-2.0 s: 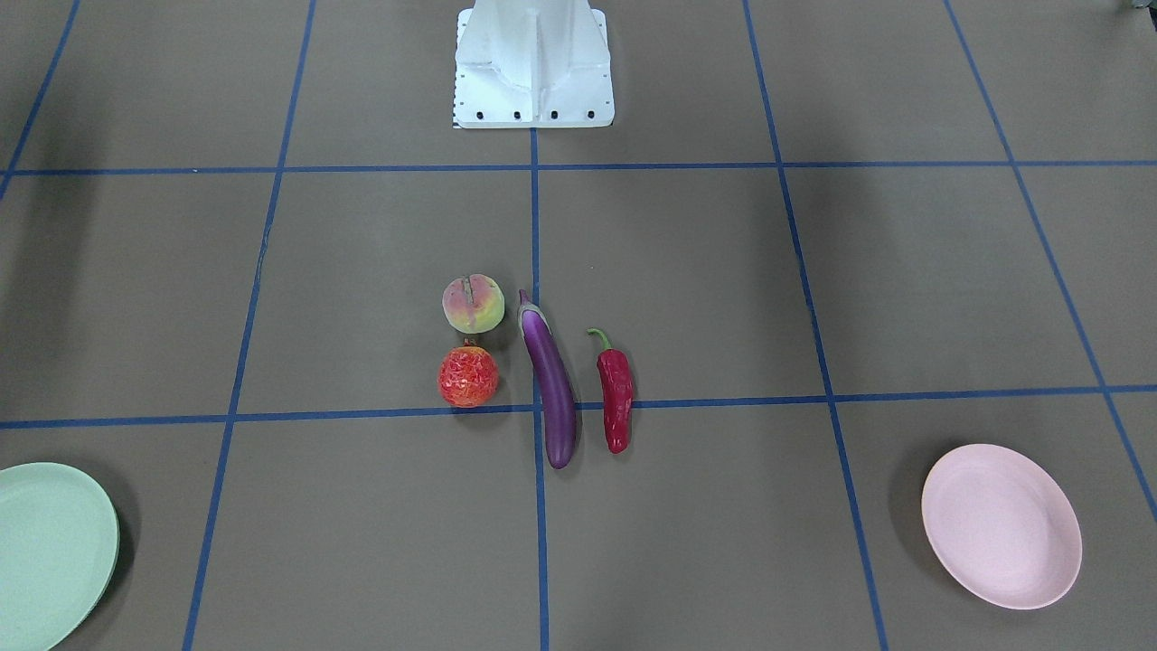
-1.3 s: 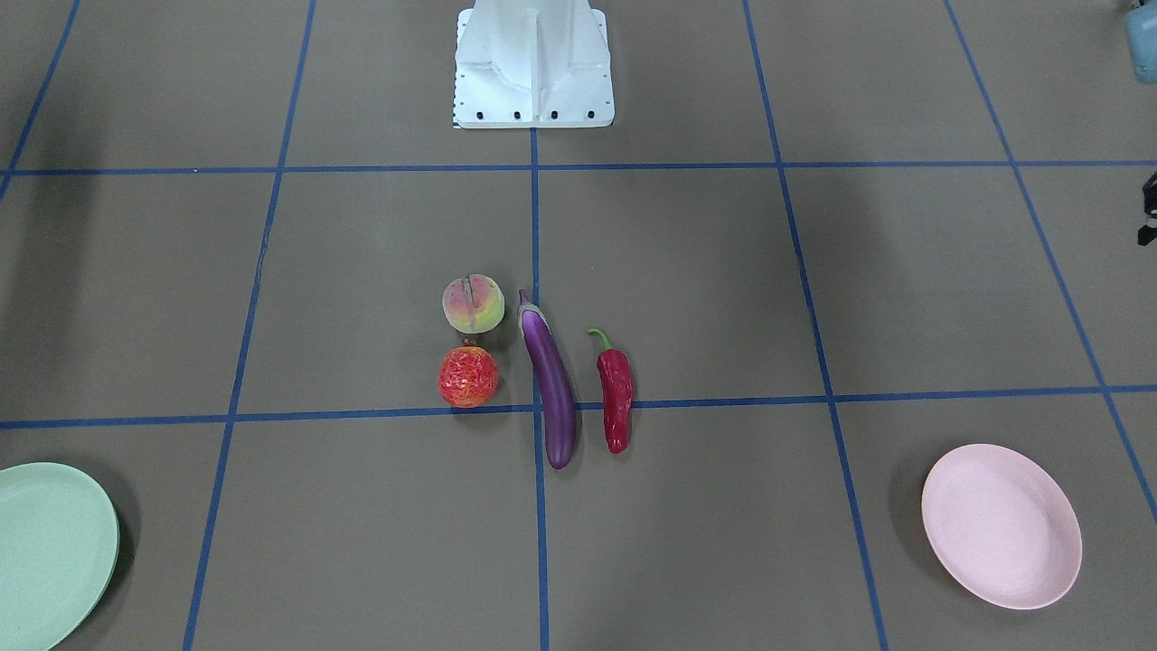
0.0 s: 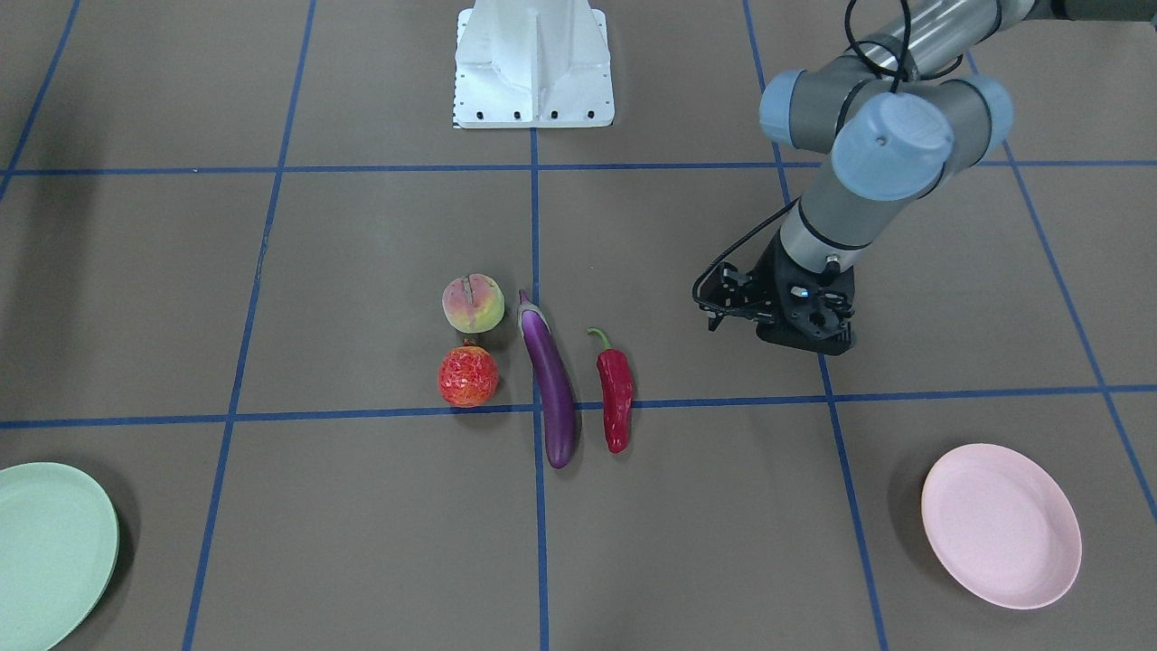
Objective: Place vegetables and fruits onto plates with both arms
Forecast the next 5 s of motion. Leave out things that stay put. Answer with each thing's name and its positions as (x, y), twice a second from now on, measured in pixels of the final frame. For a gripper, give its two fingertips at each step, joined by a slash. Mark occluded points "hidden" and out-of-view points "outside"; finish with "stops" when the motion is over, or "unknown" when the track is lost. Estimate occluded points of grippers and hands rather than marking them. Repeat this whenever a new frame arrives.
red chili pepper: (615, 392) (615, 392) (615, 392) (615, 392) (621, 394) (675, 411) (757, 436) (836, 461) (908, 487) (980, 513) (1026, 529)
robot's left gripper: (785, 339)/(716, 325) (679, 379)/(614, 370) (646, 389)/(583, 384) (648, 398)/(598, 395) (636, 398)/(609, 397) (665, 410)/(643, 409) (780, 439)/(757, 440) (956, 480)/(931, 484) (1049, 524)/(1024, 530) (1050, 534)/(1023, 540) (1080, 540)/(1008, 548)
robot's right gripper: outside outside outside outside outside outside (1, 322)/outside (225, 349)/(147, 341) (345, 365)/(269, 356) (390, 376)/(317, 367) (434, 381)/(363, 372)

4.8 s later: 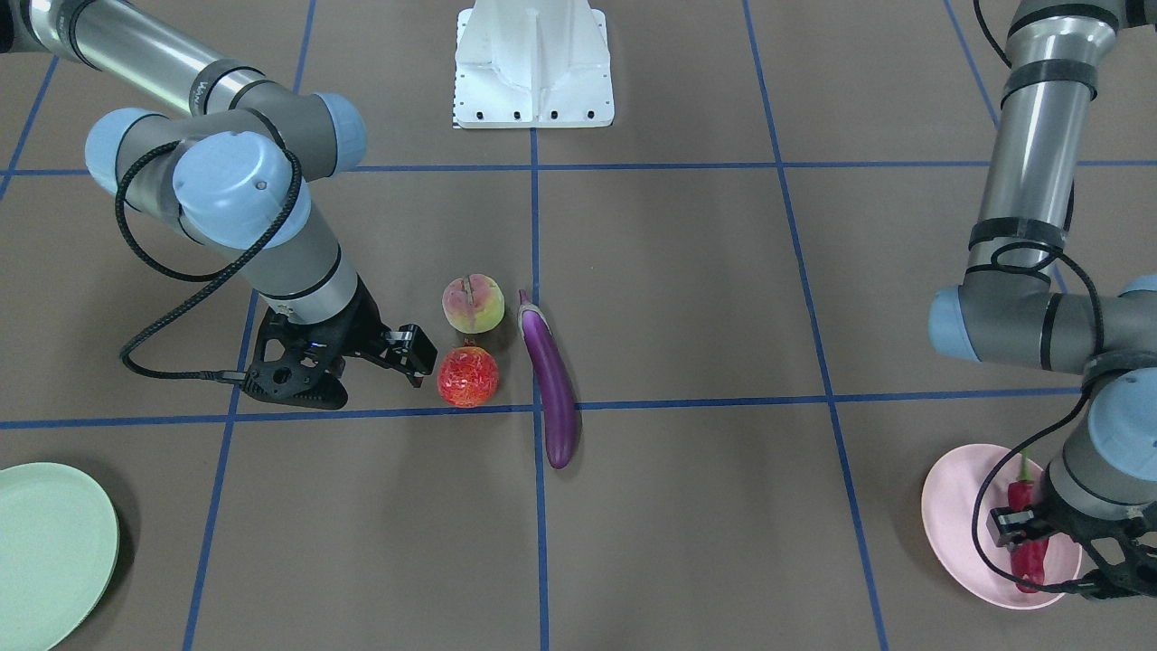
red pomegranate: (468, 376) (468, 376) (468, 376) (468, 376) (468, 376) (468, 376) (469, 381) (453, 402) (333, 439) (209, 477) (139, 500)
robot's left gripper: (1062, 538)/(1014, 545) (1090, 545)/(1004, 552) (1078, 544)/(993, 551) (1072, 542)/(988, 549) (1070, 541)/(987, 547) (1069, 540)/(986, 546) (1065, 540)/(982, 547) (949, 508)/(875, 518) (746, 415)/(675, 422) (615, 368)/(547, 376) (588, 389)/(522, 397)
robot's right gripper: (415, 379)/(343, 371) (469, 391)/(398, 383) (495, 387)/(425, 383) (499, 381)/(431, 378) (502, 376)/(435, 373) (498, 377)/(432, 374) (495, 382)/(441, 379) (478, 401)/(421, 398) (380, 435)/(318, 431) (248, 469)/(179, 472) (140, 503)/(66, 510)

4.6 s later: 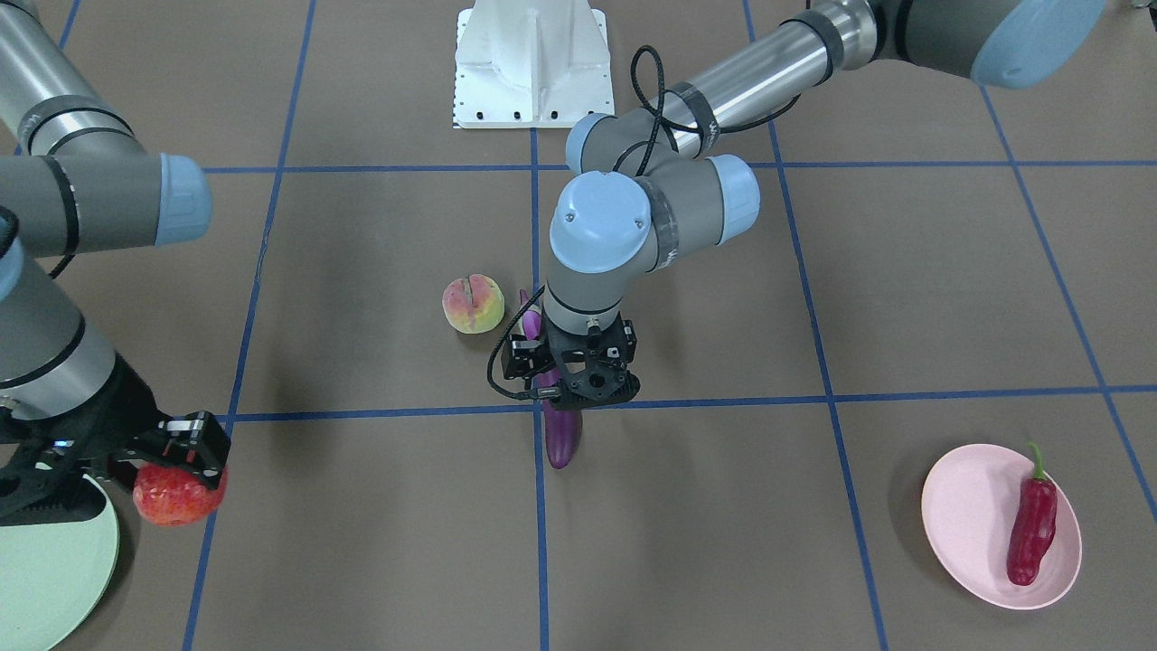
red pomegranate: (177, 486) (126, 505) (75, 524) (38, 540) (19, 552) (14, 558) (18, 560) stops
purple eggplant: (551, 383) (551, 383) (551, 383) (564, 393) (594, 418) (685, 448) (825, 483) (964, 517) (1018, 537) (1010, 545) (993, 531)
robot's left gripper: (598, 373)/(531, 380) (588, 392)/(523, 400) (583, 394)/(527, 400) (566, 394)/(537, 397) (593, 422)/(565, 424) (678, 445)/(648, 447) (829, 467)/(795, 467) (985, 512)/(948, 511) (1050, 556)/(1013, 556) (1029, 557)/(994, 556) (1004, 539)/(971, 537)
robot's right gripper: (214, 478)/(143, 482) (124, 511)/(48, 518) (90, 522)/(12, 531) (73, 526)/outside (46, 545)/outside (48, 543)/outside (82, 528)/outside (149, 467)/(65, 479) (277, 397)/(202, 398) (354, 361)/(284, 356) (402, 342)/(335, 332)

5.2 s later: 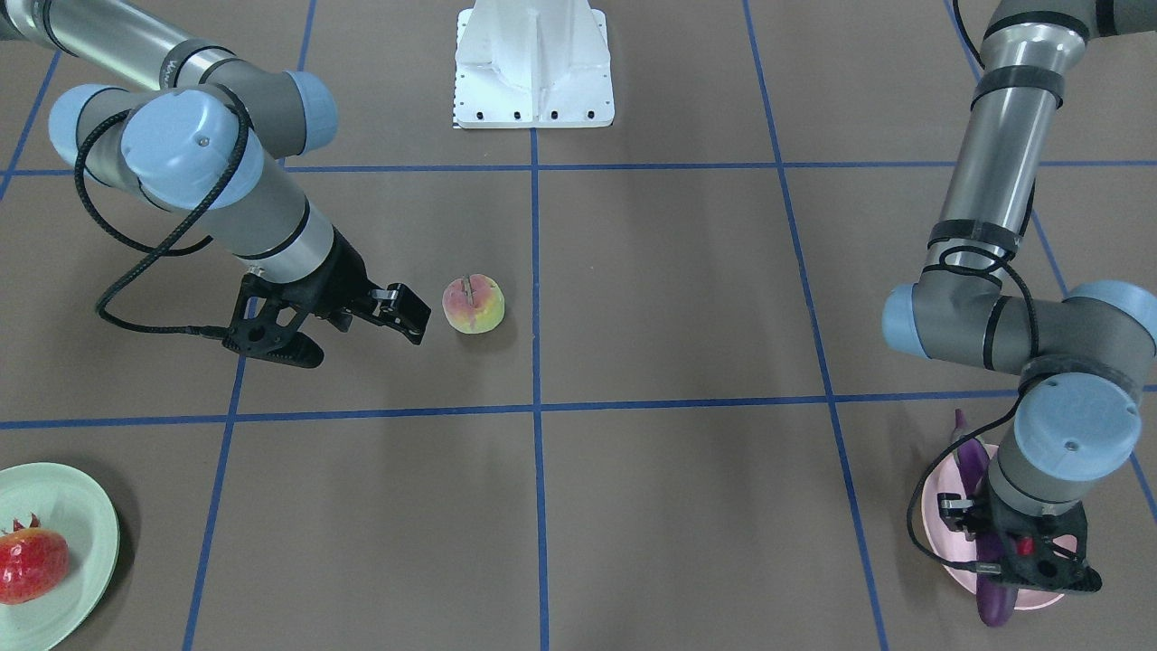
green-pink peach: (474, 304) (474, 304) (474, 304) (474, 304) (474, 304) (474, 304) (474, 304) (416, 325) (333, 356) (251, 386) (90, 469)
robot's left gripper: (1006, 539)/(971, 536) (1053, 551)/(968, 540) (1050, 544)/(961, 532) (1048, 542)/(959, 531) (1048, 542)/(959, 531) (1048, 542)/(959, 531) (1049, 542)/(960, 531) (1044, 537)/(953, 527) (952, 484)/(867, 477) (956, 404)/(876, 395) (1012, 373)/(933, 366)
robot's right gripper: (418, 335)/(353, 324) (475, 310)/(411, 299) (499, 296)/(436, 285) (500, 297)/(438, 286) (503, 305)/(442, 294) (503, 306)/(442, 295) (502, 306)/(442, 295) (500, 307)/(444, 297) (454, 325)/(392, 313) (320, 372)/(246, 365) (125, 448)/(36, 451)

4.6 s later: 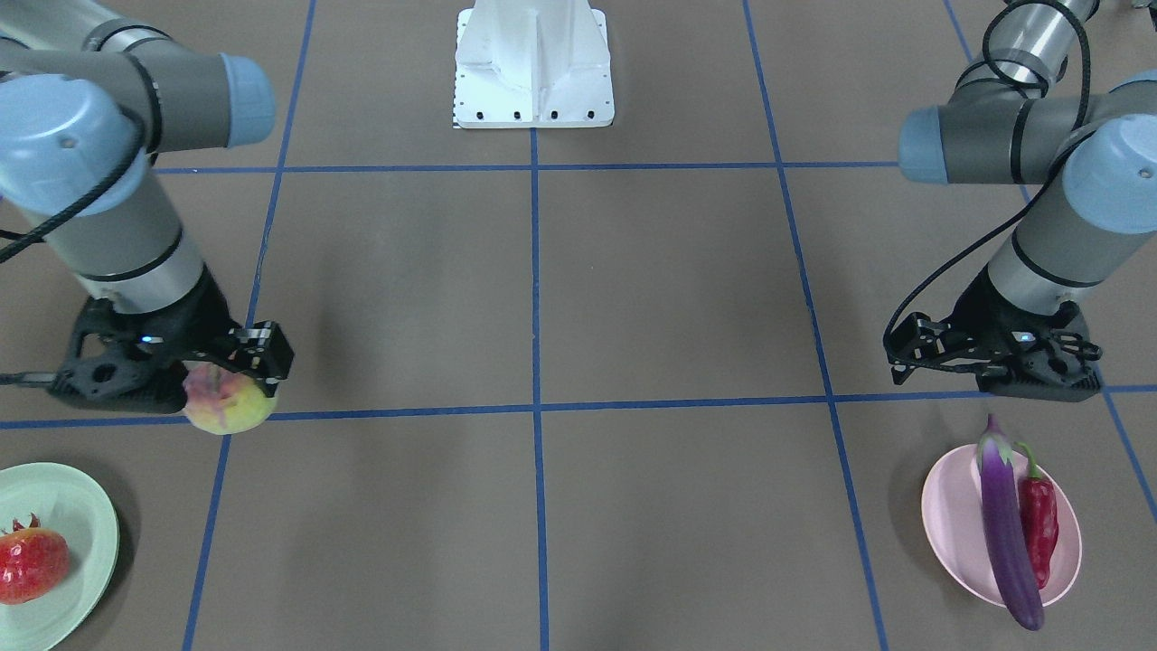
green-pink peach: (230, 394) (41, 495) hidden hidden hidden hidden (4, 519) stops
robot's left gripper: (970, 390)/(891, 382) (1036, 369)/(956, 360) (1143, 346)/(1057, 329) outside/(1101, 310) outside/(1103, 309) outside/(1104, 309) outside/(1122, 294) outside/(1140, 263) outside stops
robot's right gripper: (272, 387)/(194, 382) (76, 476)/outside outside outside outside outside outside outside outside outside outside

